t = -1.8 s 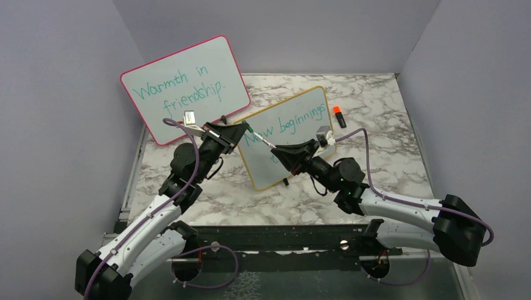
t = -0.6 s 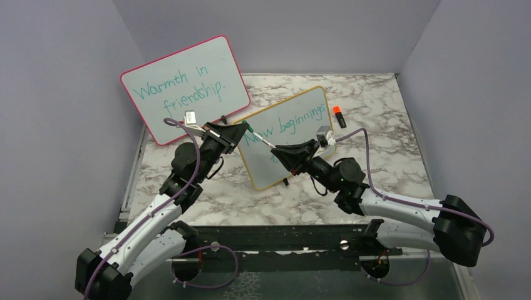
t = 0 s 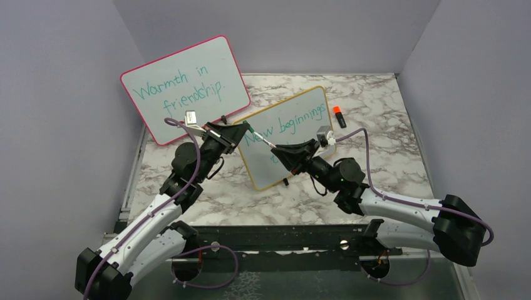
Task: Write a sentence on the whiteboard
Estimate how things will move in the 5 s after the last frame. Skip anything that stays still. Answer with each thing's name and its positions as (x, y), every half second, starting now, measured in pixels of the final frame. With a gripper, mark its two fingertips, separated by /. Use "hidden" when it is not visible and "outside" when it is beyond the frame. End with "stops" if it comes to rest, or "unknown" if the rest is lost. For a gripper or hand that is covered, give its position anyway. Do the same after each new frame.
white marker pen: (269, 143) (268, 142) (270, 137) (270, 138) (272, 142) (287, 154) (314, 171) (340, 189) (342, 190) stops
green marker cap: (249, 127) (251, 127) (255, 123) (256, 125) (259, 131) (278, 142) (310, 158) (342, 175) (345, 176) stops
robot's left gripper: (247, 124)/(248, 123) (250, 124)/(251, 124) (255, 121)/(255, 121) (257, 124)/(257, 124) (254, 132)/(254, 131) (242, 146)/(251, 144) (203, 154)/(223, 149) (202, 157)/(224, 152) (196, 157)/(219, 152) (176, 153)/(201, 151) (157, 156)/(182, 152)
robot's right gripper: (273, 148)/(274, 146) (272, 145)/(273, 143) (272, 139)/(273, 138) (273, 140)/(275, 139) (272, 146)/(273, 144) (300, 142)/(302, 141) (335, 165)/(338, 166) (344, 183)/(346, 185) (341, 182)/(355, 194) (355, 149)/(378, 162) (381, 149)/(409, 158)

